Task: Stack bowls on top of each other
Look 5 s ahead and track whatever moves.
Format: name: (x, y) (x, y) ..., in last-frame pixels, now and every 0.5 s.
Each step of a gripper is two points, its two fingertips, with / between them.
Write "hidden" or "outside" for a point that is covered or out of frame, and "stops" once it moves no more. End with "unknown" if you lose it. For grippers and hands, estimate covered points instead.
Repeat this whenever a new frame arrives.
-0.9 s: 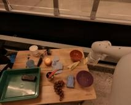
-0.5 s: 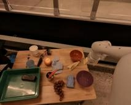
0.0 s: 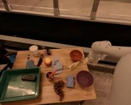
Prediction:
red bowl: (76, 56) (76, 56) (76, 56) (76, 56) (76, 56) (76, 56) (76, 56) (76, 56) (75, 57) (74, 59) (75, 56)
yellow banana peel: (73, 66) (73, 66) (73, 66) (73, 66) (73, 66) (73, 66) (73, 66) (73, 66) (74, 66) (75, 68) (75, 68)
robot's right gripper: (85, 64)/(95, 64) (85, 64)/(95, 64) (85, 64)/(95, 64) (85, 61)/(95, 62) (83, 55)/(93, 55) (80, 52)/(89, 53) (80, 53)/(89, 54) (79, 56)/(88, 58) (79, 58)/(84, 59) (81, 58)/(82, 58) (82, 56)/(83, 56)

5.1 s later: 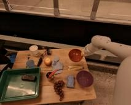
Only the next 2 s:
red bowl: (76, 55) (86, 64) (87, 70) (86, 75) (86, 78)
robot's right gripper: (83, 55)/(84, 55) (91, 60)/(92, 60) (98, 72)/(101, 72) (91, 74)/(100, 74) (87, 74)/(96, 74)

